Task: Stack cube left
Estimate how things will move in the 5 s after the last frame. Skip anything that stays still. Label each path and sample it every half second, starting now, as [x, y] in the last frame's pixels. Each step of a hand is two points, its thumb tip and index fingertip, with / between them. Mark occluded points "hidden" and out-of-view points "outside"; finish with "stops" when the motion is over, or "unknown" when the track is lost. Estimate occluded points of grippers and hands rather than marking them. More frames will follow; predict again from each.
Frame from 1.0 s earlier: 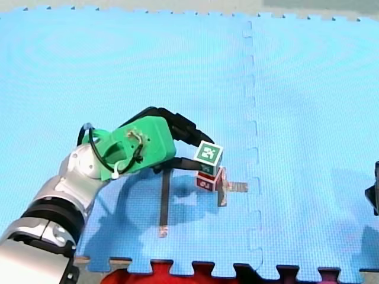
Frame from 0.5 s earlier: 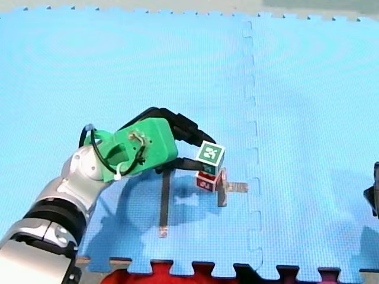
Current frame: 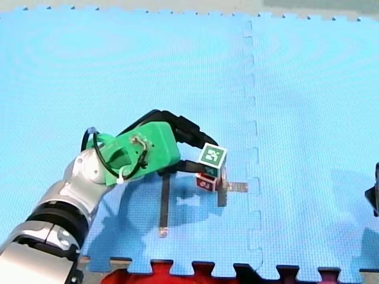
green cube with white marker: [212, 160] [211, 162] [210, 164] [209, 163] [208, 162] [208, 163] stops
left robot hand: [206, 169]/[217, 147] [205, 171]/[216, 149] [204, 173]/[215, 151] [203, 171]/[214, 150] [202, 169]/[213, 148] [203, 170]/[213, 149] [202, 173]/[212, 151] [201, 175]/[211, 153] [201, 176]/[210, 154] [202, 176]/[211, 153] [206, 177]/[216, 148]

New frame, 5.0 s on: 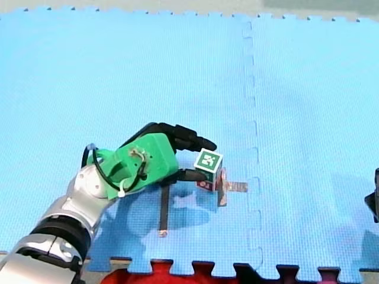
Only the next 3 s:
left robot hand: [207, 177]/[216, 147] [204, 182]/[205, 126] [198, 172]/[199, 119] [160, 117]/[179, 81] [126, 102]/[147, 67] [131, 113]/[140, 74] [135, 119]/[138, 82]
right robot hand: outside outside outside outside outside [346, 179]/[361, 200] [333, 137]/[349, 159]

